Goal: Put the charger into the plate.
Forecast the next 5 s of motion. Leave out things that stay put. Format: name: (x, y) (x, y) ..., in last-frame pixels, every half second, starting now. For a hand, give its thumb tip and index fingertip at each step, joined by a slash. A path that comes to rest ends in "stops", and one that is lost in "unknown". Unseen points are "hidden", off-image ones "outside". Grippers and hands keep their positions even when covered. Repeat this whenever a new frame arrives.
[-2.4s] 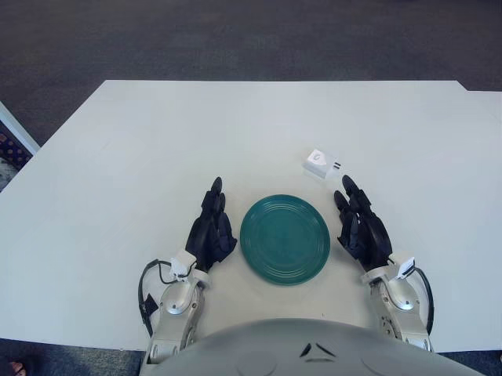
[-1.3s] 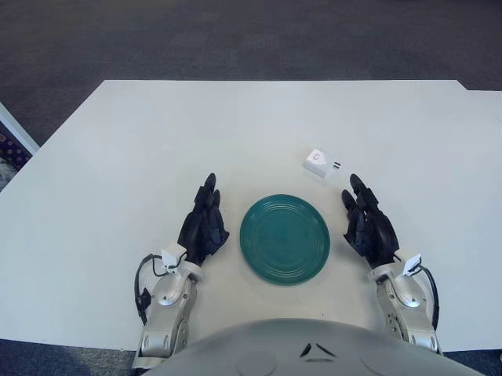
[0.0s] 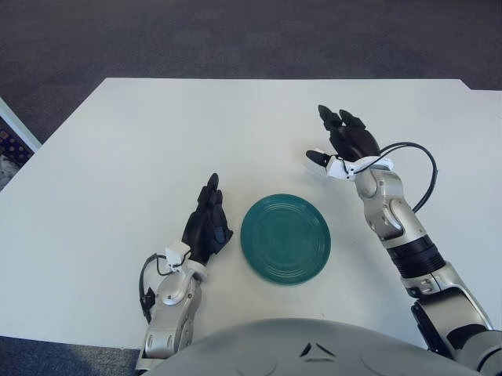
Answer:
white charger: (320, 164) (320, 164) (320, 164) (320, 164) (320, 164) (322, 162) (330, 161) (338, 164) (342, 164) stops
left robot hand: (218, 208)/(215, 174) (222, 208)/(217, 175) (222, 210)/(219, 175) (221, 209)/(218, 175) (222, 209)/(218, 175) (224, 208)/(219, 175) (224, 206)/(221, 175) (226, 204)/(224, 175) (223, 200)/(224, 171) (216, 200)/(222, 170) (211, 198)/(221, 167)
right robot hand: (307, 154)/(319, 106) (300, 160)/(309, 114) (296, 165)/(305, 125) (295, 167)/(305, 129) (299, 169)/(307, 133) (305, 171)/(310, 136) (318, 174)/(319, 138) (326, 179)/(325, 143) (327, 176)/(329, 153) stops

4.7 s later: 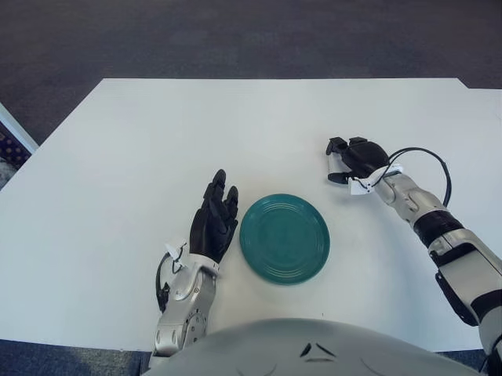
white charger: (342, 164) (343, 163) (344, 161) (340, 134) (323, 149) (301, 192) (290, 225) (288, 233) (288, 238) (287, 243) (289, 251)
left robot hand: (213, 200)/(221, 170) (210, 197)/(223, 166) (211, 196)/(235, 168) (214, 193)/(232, 164) (216, 193)/(226, 162) (221, 193)/(223, 161) (224, 192)/(224, 160) stops
right robot hand: (328, 177)/(327, 152) (330, 175)/(329, 151) (330, 174)/(328, 148) (325, 151)/(322, 118) (311, 170)/(302, 132) (296, 218)/(275, 176) (290, 256)/(262, 211) (290, 264)/(260, 220) (291, 267)/(260, 226) (291, 272)/(260, 232) (294, 280)/(261, 242)

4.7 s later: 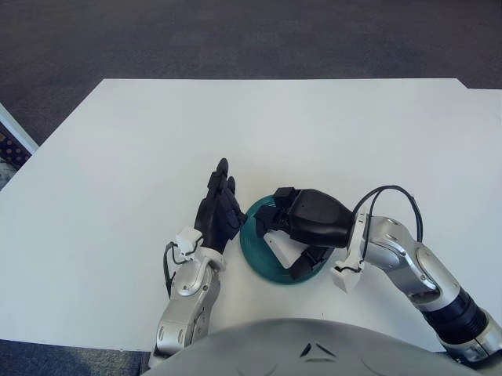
white charger: (286, 245) (291, 255) (287, 246) stops
left robot hand: (226, 190)/(224, 159) (226, 189)/(224, 158) (227, 188)/(226, 157) (228, 188)/(227, 157) (225, 187)/(226, 156) (211, 184)/(216, 154) (196, 181)/(206, 153) (186, 179)/(199, 152) (192, 181)/(203, 153) (198, 183)/(206, 155) (206, 195)/(211, 164)
right robot hand: (291, 273)/(260, 235) (296, 284)/(262, 247) (290, 269)/(260, 236) (292, 273)/(258, 237) (293, 277)/(256, 237) (294, 282)/(252, 238) (296, 286)/(248, 238) (301, 283)/(247, 234) (322, 246)/(256, 211) (343, 210)/(266, 189) (342, 210)/(283, 164)

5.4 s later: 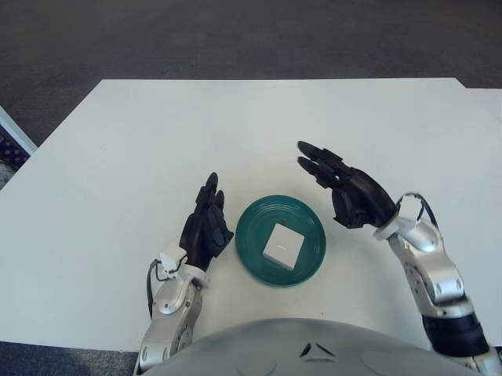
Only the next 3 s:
left robot hand: (213, 208)/(214, 173) (212, 214)/(212, 179) (211, 214)/(210, 178) (209, 213)/(208, 177) (210, 215)/(206, 179) (211, 218)/(205, 182) (207, 218)/(202, 182)
right robot hand: (336, 217)/(298, 143) (357, 179)/(342, 148) (357, 186)/(346, 154) (358, 193)/(349, 161) (362, 197)/(356, 164) (369, 197)/(365, 164) (372, 197)/(367, 164)

